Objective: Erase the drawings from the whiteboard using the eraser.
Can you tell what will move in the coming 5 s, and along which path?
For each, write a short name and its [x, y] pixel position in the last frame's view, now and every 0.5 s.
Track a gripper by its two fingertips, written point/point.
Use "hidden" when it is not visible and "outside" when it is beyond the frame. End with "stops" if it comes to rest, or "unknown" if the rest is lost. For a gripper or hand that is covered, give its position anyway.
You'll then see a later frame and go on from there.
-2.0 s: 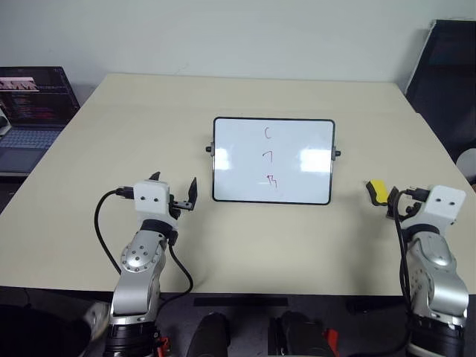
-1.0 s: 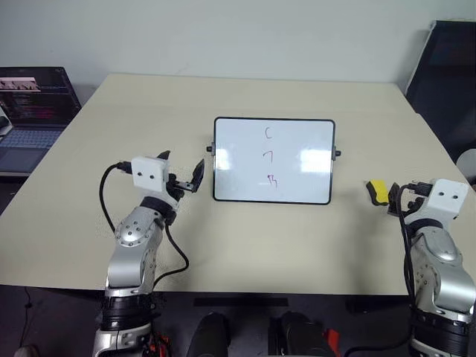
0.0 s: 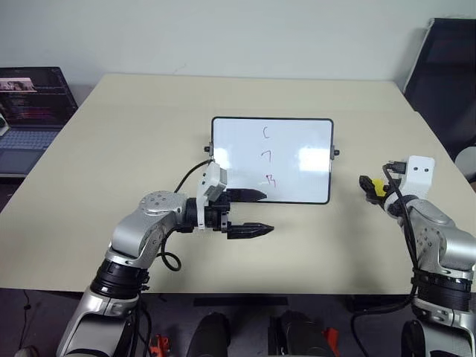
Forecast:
yellow and black eraser: [377, 192] [377, 192] [377, 192] [377, 192] [377, 192] [377, 192] [377, 192] [367, 153] [357, 115] [306, 106] [280, 116]
left gripper: [267, 196]/[274, 228] [266, 199]/[273, 231] [264, 200]/[271, 233] [263, 200]/[271, 234] [261, 198]/[269, 231] [260, 195]/[268, 228] [258, 193]/[267, 225] [248, 181]/[263, 209] [239, 169]/[259, 192] [234, 164]/[257, 185] [233, 161]/[257, 183]
right gripper: [361, 176]/[396, 167] [358, 178]/[393, 168] [356, 181]/[390, 171] [356, 182]/[388, 173] [360, 183]/[386, 176] [364, 183]/[385, 179] [367, 184]/[383, 181] [356, 146]/[373, 144] [344, 108]/[364, 106] [293, 100]/[312, 98] [268, 115]/[286, 108]

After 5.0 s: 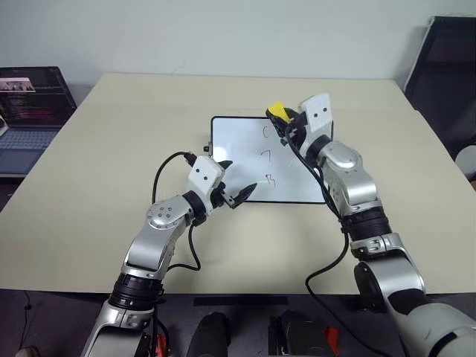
yellow and black eraser: [280, 116] [273, 118] [275, 120] [271, 128] [270, 137] [284, 123] [283, 124] [297, 132] [311, 153] [318, 164] [296, 144]
left gripper: [233, 161]/[257, 183] [232, 162]/[256, 183] [227, 160]/[252, 181] [223, 158]/[248, 178] [219, 155]/[246, 175] [220, 155]/[247, 175] [220, 155]/[247, 175] [222, 164]/[248, 184] [221, 171]/[247, 191] stops
right gripper: [268, 115]/[286, 108] [262, 118]/[280, 111] [265, 121]/[281, 114] [261, 130]/[277, 121] [261, 140]/[277, 130] [274, 124]/[291, 116] [273, 126]/[289, 118] [284, 130]/[303, 125] [299, 152]/[316, 144] [306, 164]/[323, 154] [284, 144]/[301, 135]

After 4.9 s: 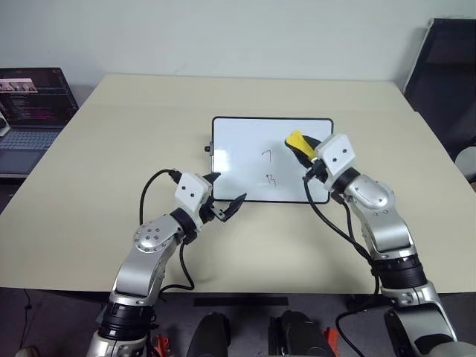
yellow and black eraser: [300, 145] [281, 142] [276, 144] [265, 155] [271, 153] [279, 145] [274, 156] [272, 162] [290, 170] [310, 176] [304, 170]
left gripper: [221, 173]/[247, 193] [226, 170]/[251, 190] [225, 169]/[250, 190] [220, 168]/[247, 188] [221, 167]/[247, 187] [222, 164]/[249, 184] [221, 164]/[247, 185] [217, 168]/[243, 189] [221, 171]/[247, 192] [223, 179]/[248, 201] [223, 178]/[248, 200]
right gripper: [288, 144]/[305, 135] [271, 144]/[287, 134] [266, 146]/[281, 136] [257, 158]/[270, 147] [263, 156]/[277, 146] [270, 148]/[285, 138] [266, 159]/[279, 149] [263, 165]/[278, 155] [279, 171]/[295, 162] [297, 174]/[316, 168] [292, 168]/[310, 162]

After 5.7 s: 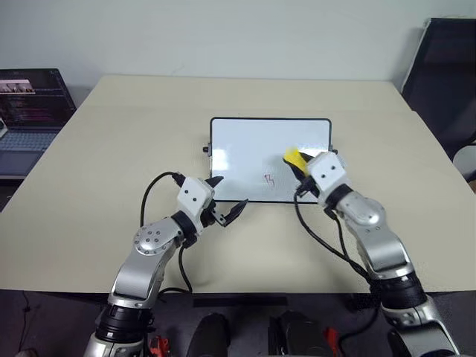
yellow and black eraser: [296, 161] [276, 165] [270, 178] [275, 193] [278, 190] [278, 182] [278, 175] [281, 168] [286, 156] [280, 152] [277, 175]
right gripper: [285, 161]/[301, 152] [268, 168]/[282, 158] [263, 182]/[275, 172] [269, 198]/[280, 187] [271, 194]/[282, 183] [271, 186]/[283, 176] [271, 178]/[283, 168] [274, 172]/[286, 162] [277, 158]/[291, 148] [273, 155]/[286, 145] [271, 180]/[282, 168]

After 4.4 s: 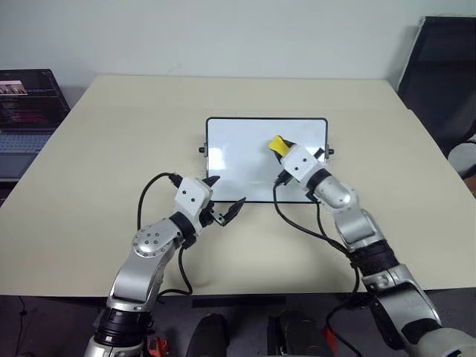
yellow and black eraser: [281, 147] [278, 171] [274, 194] [291, 191] [312, 186] [332, 182] [353, 191] [373, 199] [367, 202] [373, 199] [373, 198]
left gripper: [220, 176]/[246, 197] [219, 178]/[245, 199] [218, 180]/[243, 201] [220, 179]/[246, 200] [222, 178]/[248, 199] [231, 178]/[253, 202] [254, 192]/[269, 221] [277, 205]/[286, 241] [276, 211]/[281, 248] [279, 196]/[286, 233] [278, 197]/[285, 233]
right gripper: [273, 150]/[286, 140] [271, 175]/[283, 164] [269, 199]/[279, 187] [284, 194]/[296, 184] [303, 187]/[318, 180] [321, 181]/[338, 175] [341, 188]/[359, 183] [361, 195]/[380, 190] [356, 197]/[373, 192] [363, 193]/[380, 189] [362, 193]/[379, 189]

